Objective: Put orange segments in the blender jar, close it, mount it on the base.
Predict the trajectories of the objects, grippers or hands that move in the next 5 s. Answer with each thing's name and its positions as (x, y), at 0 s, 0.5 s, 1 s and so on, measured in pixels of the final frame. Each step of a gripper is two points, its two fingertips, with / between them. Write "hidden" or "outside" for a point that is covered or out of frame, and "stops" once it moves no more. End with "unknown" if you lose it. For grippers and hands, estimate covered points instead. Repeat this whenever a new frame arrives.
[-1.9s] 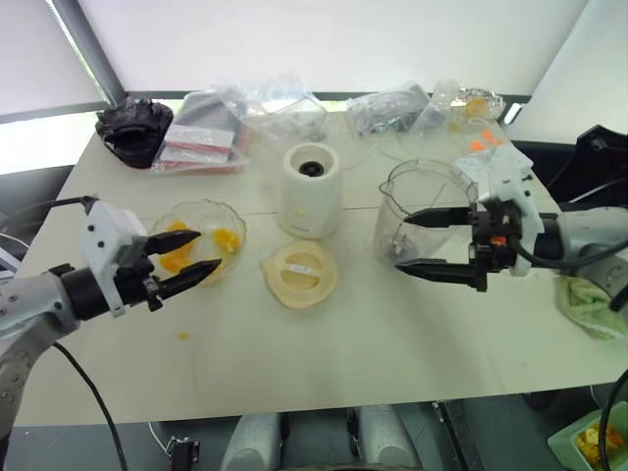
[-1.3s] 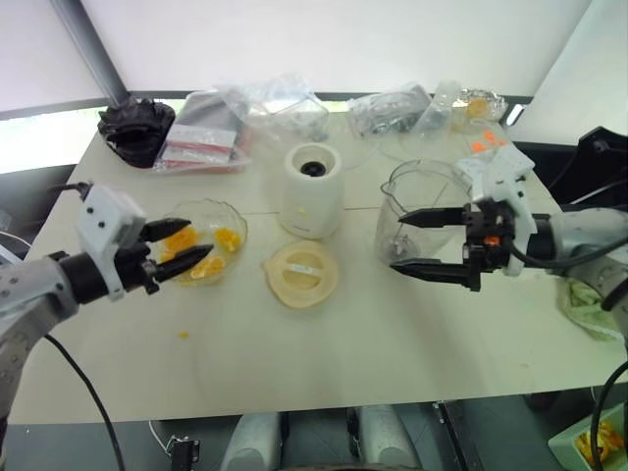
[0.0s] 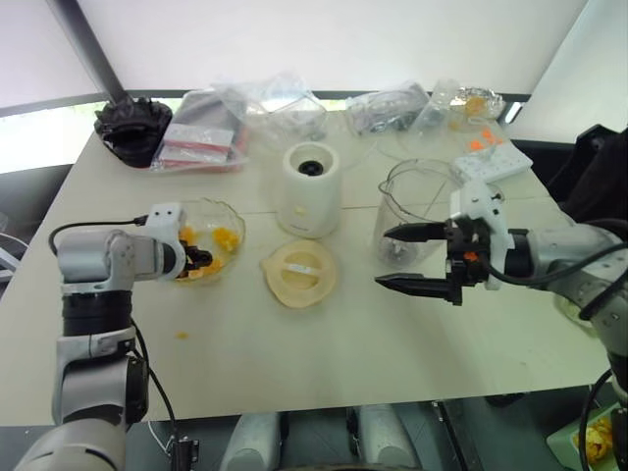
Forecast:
orange segment: (206, 266) (206, 266) (206, 266) (206, 266) (203, 262) (197, 241) (216, 165) (372, 66) (445, 134) (401, 215) (402, 223)
left gripper: (205, 251)/(213, 260) (209, 247)/(221, 261) (209, 252)/(218, 262) (208, 255)/(217, 260) (204, 249)/(212, 253) (197, 227)/(198, 236) (212, 149)/(215, 157) (373, 37)/(380, 46) (456, 104)/(468, 112) (427, 160)/(447, 173) (374, 196)/(393, 216)
right gripper: (383, 234)/(374, 280) (380, 232)/(370, 277) (379, 228)/(367, 274) (376, 228)/(365, 273) (374, 226)/(362, 271) (375, 227)/(362, 272) (380, 229)/(364, 273) (407, 237)/(378, 276) (444, 253)/(402, 284) (473, 259)/(426, 285) (530, 260)/(480, 275)

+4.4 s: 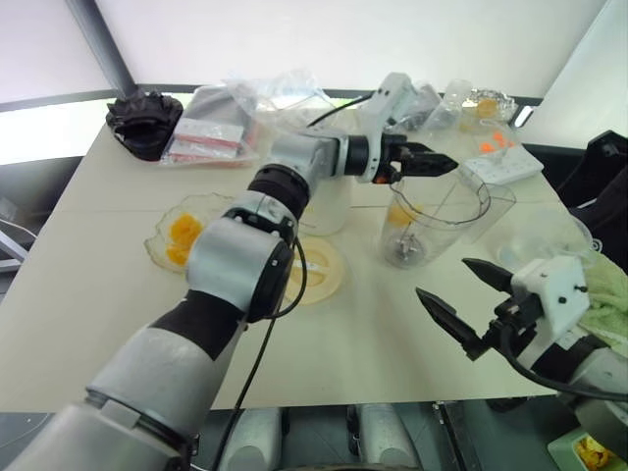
orange segment: (401, 213) (402, 221) (403, 229) (403, 235) (401, 235) stops
left gripper: (438, 153)/(458, 165) (384, 189)/(404, 208) (331, 225)/(349, 250) (290, 265)/(307, 297) (300, 266)/(318, 300) (309, 267)/(329, 302) (315, 267)/(335, 302) (316, 264)/(337, 300) (317, 262)/(339, 298) (317, 261)/(339, 297) (315, 246)/(339, 280)
right gripper: (461, 259)/(415, 287) (519, 260)/(469, 277) (576, 260)/(523, 267) (624, 263)/(568, 262) (616, 258)/(566, 258) (609, 252)/(565, 255) (602, 248)/(564, 252) (592, 244)/(567, 249) (583, 242)/(570, 247) (579, 241)/(569, 245) (577, 240)/(567, 244)

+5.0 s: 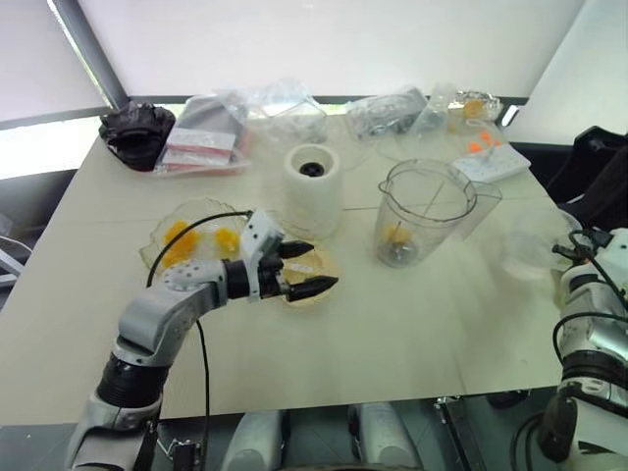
translucent measuring cup: (542, 241) (569, 196) (588, 142) (565, 143) (542, 143) (520, 147) (562, 151) (570, 190) (547, 227) (529, 237) (521, 239)
left gripper: (315, 246)/(339, 280) (314, 238)/(337, 273) (314, 231)/(337, 267) (314, 231)/(337, 267) (315, 231)/(337, 266) (315, 230)/(338, 265) (314, 230)/(337, 264) (313, 230)/(335, 265) stops
right gripper: (577, 240)/(567, 244) (590, 178)/(575, 185) (600, 125)/(580, 132) (591, 113)/(576, 122) (582, 101)/(572, 112) (573, 95)/(567, 107) (594, 117)/(578, 129) (603, 180)/(589, 187) (587, 226)/(578, 230) (571, 236)/(561, 240) (572, 245)/(553, 246)

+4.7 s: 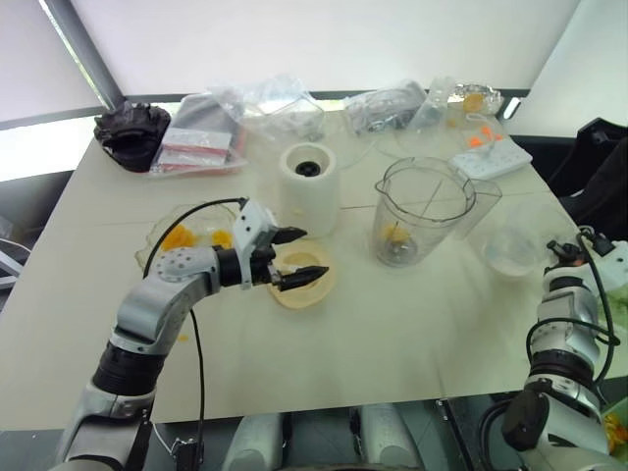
beige blender lid: (301, 274) (301, 274) (301, 274) (302, 274) (304, 273) (305, 273) (305, 273) (305, 273) (305, 272) (303, 268) (301, 256)
left gripper: (307, 233)/(330, 268) (311, 233)/(333, 269) (315, 234)/(337, 271) (312, 235)/(331, 272) (304, 235)/(318, 273) (296, 235)/(305, 274) (289, 243)/(286, 279) (310, 250)/(306, 277) (316, 258)/(314, 283) (313, 256)/(313, 273) (311, 245)/(314, 258)
right gripper: (566, 238)/(556, 242) (576, 250)/(550, 248) (587, 261)/(544, 254) (578, 269)/(529, 265) (555, 276)/(508, 279) (532, 283)/(488, 293) (477, 266)/(443, 299) (456, 267)/(422, 303) (458, 268)/(423, 301) (478, 255)/(436, 277) (491, 244)/(443, 256)

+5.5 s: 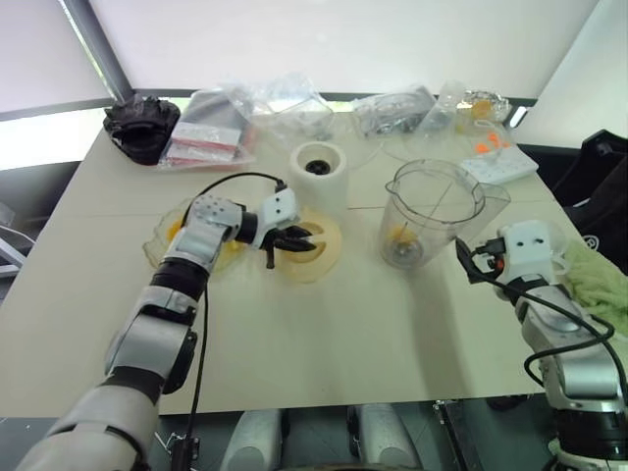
orange segment: (403, 236) (403, 236) (403, 236) (400, 236) (408, 233) (384, 242) (354, 254) (329, 265) stops
clear blender jar: (430, 213) (430, 213) (430, 213) (430, 213) (430, 207) (402, 218) (369, 232) (341, 244) stops
beige blender lid: (305, 245) (306, 242) (306, 242) (306, 242) (306, 242) (316, 219) (327, 189) (343, 173) (350, 210) (341, 221) (341, 229)
left gripper: (313, 235)/(317, 247) (313, 231)/(318, 244) (314, 231)/(319, 243) (315, 230)/(319, 242) (315, 230)/(319, 242) (325, 204)/(329, 219) (337, 173)/(341, 190) (352, 153)/(356, 174) (363, 192)/(363, 212) (354, 206)/(352, 225) (355, 216)/(354, 233)
right gripper: (505, 230)/(456, 236) (516, 218)/(471, 224) (513, 210)/(469, 221) (496, 208)/(464, 217) (485, 199)/(475, 203) (458, 207)/(449, 211) (425, 217)/(416, 221) (397, 227)/(388, 232) stops

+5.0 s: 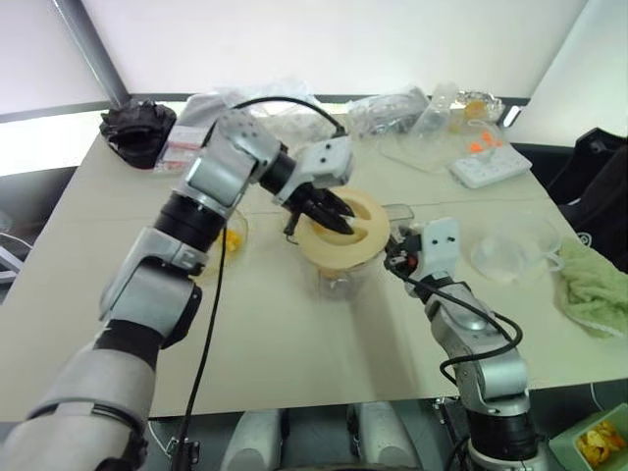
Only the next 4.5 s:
orange segment: (332, 268) (335, 268) (333, 268) (331, 266) (329, 267) (328, 267) (364, 233) (362, 140) (327, 123) (306, 135)
clear blender jar: (341, 246) (345, 248) (343, 248) (339, 244) (337, 244) (336, 244) (381, 203) (382, 98) (342, 82) (315, 98)
beige blender lid: (341, 229) (345, 223) (344, 224) (336, 212) (331, 213) (332, 217) (384, 168) (388, 32) (343, 15) (313, 38)
left gripper: (355, 216)/(354, 233) (357, 206)/(363, 222) (355, 208)/(361, 223) (334, 183)/(354, 211) (332, 152)/(363, 168) (276, 121)/(303, 133) (251, 191)/(277, 206) (255, 223)/(283, 244) (249, 229)/(281, 251) (241, 227)/(276, 248)
right gripper: (396, 231)/(388, 235) (400, 233)/(391, 237) (398, 233)/(390, 237) (397, 227)/(384, 231) (395, 222)/(381, 227) (394, 224)/(380, 229) (442, 189)/(428, 192) (452, 70)/(441, 75) (408, 53)/(397, 57) (375, 71)/(365, 74)

